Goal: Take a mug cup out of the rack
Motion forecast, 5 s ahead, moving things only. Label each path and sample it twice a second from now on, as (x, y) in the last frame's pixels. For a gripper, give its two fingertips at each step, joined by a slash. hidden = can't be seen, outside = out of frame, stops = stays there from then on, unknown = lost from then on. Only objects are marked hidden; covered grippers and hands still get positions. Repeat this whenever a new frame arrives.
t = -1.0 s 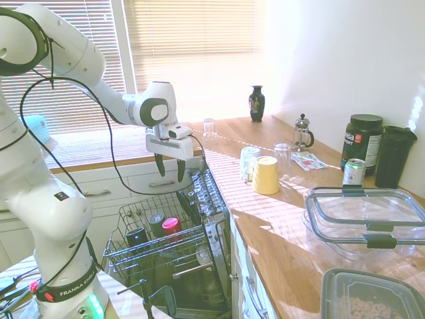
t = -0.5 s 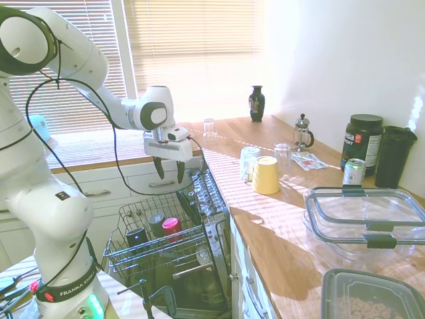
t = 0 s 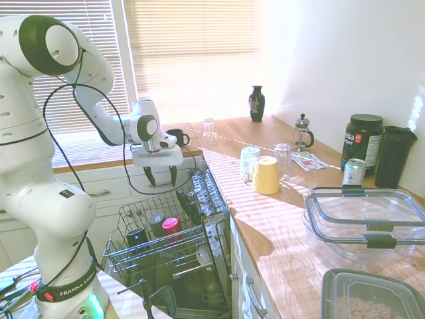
gripper: (174, 186)/(156, 186) (180, 199)/(161, 202) (188, 206)/(170, 211) (186, 209)/(169, 217) (184, 218)/(168, 227) (187, 221)/(170, 230) (188, 224)/(171, 232) (185, 224)/(168, 232) (185, 232)/(168, 239) (187, 231)/(169, 237) (181, 232)/(169, 236)

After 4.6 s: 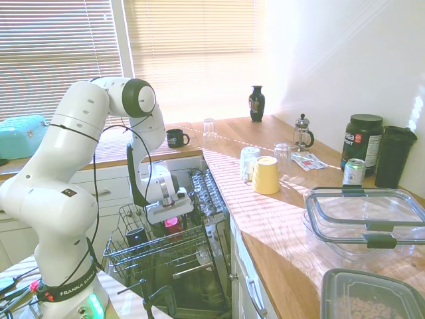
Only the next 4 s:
red mug: (173, 229) (172, 228) (171, 227) (170, 221) (168, 206) (169, 177) (184, 160) (206, 153) (220, 159)
gripper: (186, 231)/(169, 237) (181, 232)/(169, 236) (177, 233)/(174, 234) (174, 229)/(174, 229) (169, 210)/(169, 210) (167, 187)/(167, 187) (182, 157)/(182, 157) (203, 154)/(203, 154) (215, 165)/(214, 165)

